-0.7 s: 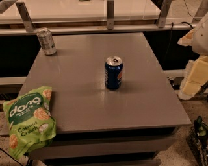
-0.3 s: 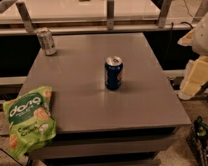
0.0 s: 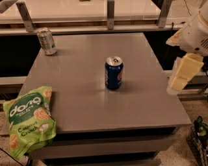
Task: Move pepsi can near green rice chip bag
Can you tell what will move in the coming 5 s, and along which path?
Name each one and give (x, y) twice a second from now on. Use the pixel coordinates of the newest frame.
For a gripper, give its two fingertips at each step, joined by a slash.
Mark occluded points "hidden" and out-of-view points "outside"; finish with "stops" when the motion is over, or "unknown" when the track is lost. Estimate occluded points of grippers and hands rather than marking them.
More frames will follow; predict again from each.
blue Pepsi can: (114, 73) (114, 73) (114, 73) (114, 73) (114, 73) (113, 74) (110, 75) (107, 76) (100, 81) (94, 89) (91, 91)
robot gripper: (171, 92)/(167, 42) (150, 87)/(147, 42) (136, 84)/(133, 42) (127, 83)/(124, 43) (120, 84)/(117, 48) (114, 84)/(111, 54) (110, 80)/(106, 59) (105, 77)/(101, 61) (99, 84)/(93, 66) (93, 93)/(86, 74) (90, 96)/(81, 77)

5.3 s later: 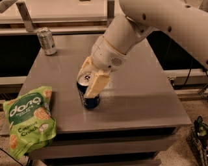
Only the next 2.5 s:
blue Pepsi can: (88, 91) (75, 93) (65, 96) (62, 98) stops
robot gripper: (87, 96)/(78, 77) (75, 98)/(65, 79) (65, 101)/(55, 82) (62, 103)/(51, 83) (69, 108)/(48, 76) (76, 113)/(45, 68)

